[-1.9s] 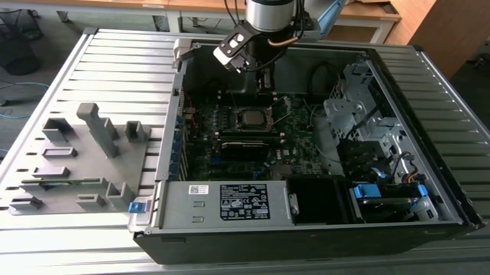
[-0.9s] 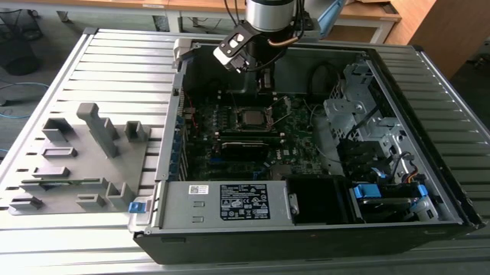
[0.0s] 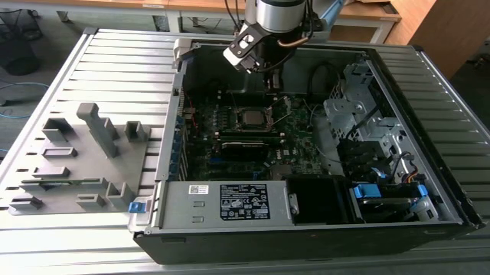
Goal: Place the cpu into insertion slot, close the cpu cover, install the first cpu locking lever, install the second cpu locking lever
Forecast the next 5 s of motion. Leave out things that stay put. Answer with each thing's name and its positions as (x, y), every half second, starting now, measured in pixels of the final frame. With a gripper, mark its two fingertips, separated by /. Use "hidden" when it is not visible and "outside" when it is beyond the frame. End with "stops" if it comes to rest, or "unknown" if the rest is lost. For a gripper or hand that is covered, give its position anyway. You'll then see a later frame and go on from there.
gripper: (271, 102)/(271, 101) (276, 102)/(276, 102) (280, 102)/(280, 102) (286, 102)/(286, 102) (291, 102)/(291, 102) (296, 102)/(296, 102) (299, 102)/(299, 102) stops

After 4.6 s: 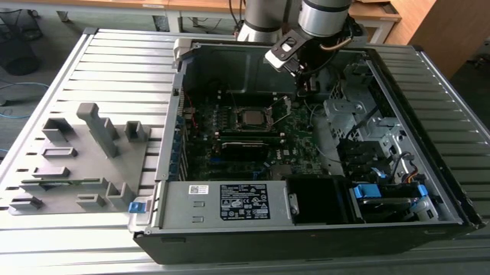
metal cpu locking lever: (281, 119) (281, 119) (281, 119) (281, 119) (281, 119) (280, 119) (279, 117) (277, 116) (274, 115) (270, 114) (269, 113)
metal cpu cover: (269, 115) (269, 115) (269, 115) (269, 115) (269, 114) (269, 114) (269, 113) (267, 113) (264, 113) (258, 114) (253, 117)
gripper: (300, 103)/(300, 102) (300, 104)/(300, 104) (300, 105)/(300, 105) (299, 105)/(299, 105) (299, 106)/(299, 106) (296, 107)/(296, 106) (291, 107)/(291, 107) (286, 108)/(286, 108) (280, 108)/(280, 108) (274, 109)/(274, 109) (274, 109)/(274, 109)

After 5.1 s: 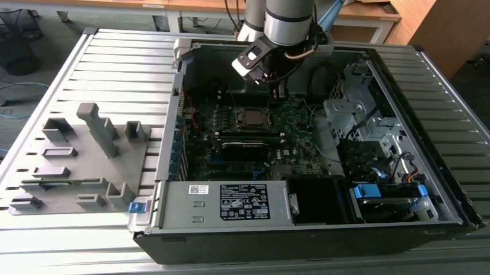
gripper: (274, 109)/(274, 109) (274, 109)/(274, 109) (273, 109)/(273, 109) (268, 110)/(268, 110) (264, 111)/(264, 111) stops

